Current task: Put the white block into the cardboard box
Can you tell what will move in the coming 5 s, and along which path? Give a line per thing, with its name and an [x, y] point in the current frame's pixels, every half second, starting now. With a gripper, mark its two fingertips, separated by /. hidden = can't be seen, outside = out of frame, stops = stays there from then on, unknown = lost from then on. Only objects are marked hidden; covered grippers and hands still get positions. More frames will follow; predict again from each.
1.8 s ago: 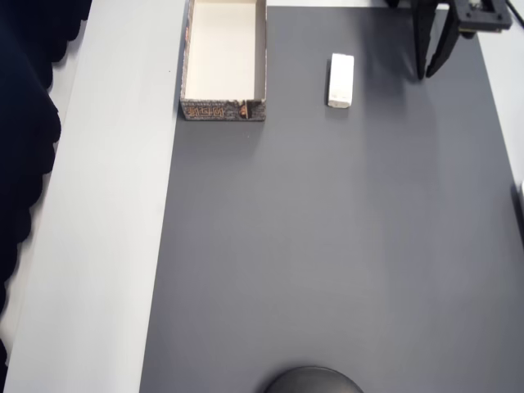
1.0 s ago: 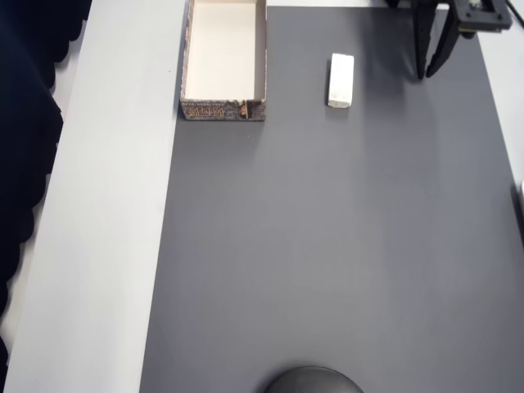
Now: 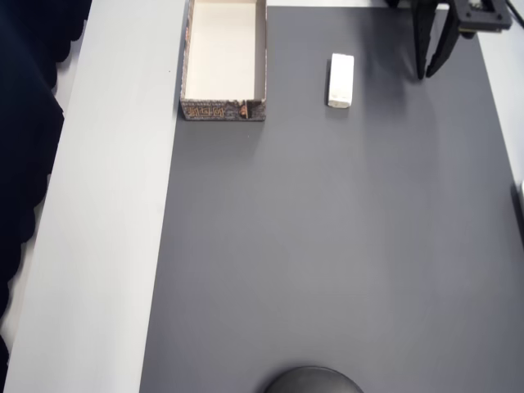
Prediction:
black robot gripper: [421, 79]/[428, 76] [421, 79]/[428, 76] [414, 63]/[422, 61] [403, 59]/[411, 58] [376, 58]/[385, 57] [350, 62]/[359, 61] [337, 69]/[354, 68] [334, 68]/[368, 67] [331, 70]/[371, 69] [326, 75]/[366, 75] [322, 80]/[363, 80]

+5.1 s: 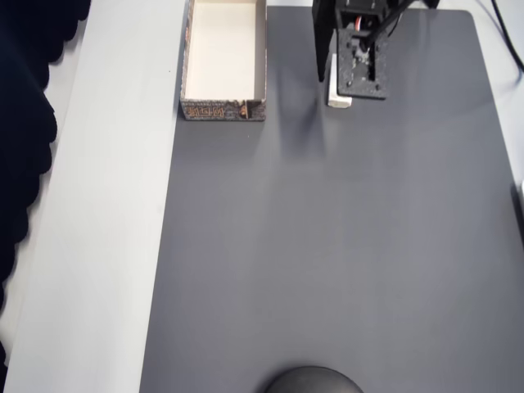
white block: [341, 80] [342, 80] [344, 80] [345, 74] [344, 59] [298, 34] [242, 5] [232, 26] [228, 49] [227, 52] [227, 58]
black robot gripper: [321, 81]/[362, 81] [325, 84]/[360, 83] [328, 86]/[359, 85] [331, 81]/[358, 81] [330, 65]/[357, 66] [285, 36]/[312, 39] [228, 2]/[256, 8] [218, 29]/[245, 33] [215, 52]/[242, 55] [213, 55]/[240, 57] [211, 56]/[243, 58]

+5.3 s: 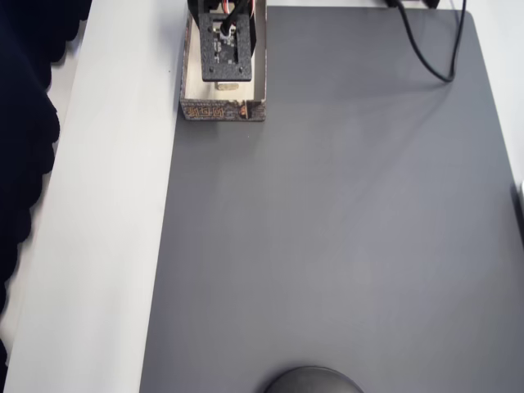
black robot gripper: [210, 56]/[248, 57] [224, 22]/[261, 23] [292, 15]/[324, 18] [393, 26]/[413, 29] [444, 31]/[454, 29] [446, 47]/[455, 45] [437, 61]/[445, 59] [431, 70]/[439, 67] [425, 78]/[433, 75] stops

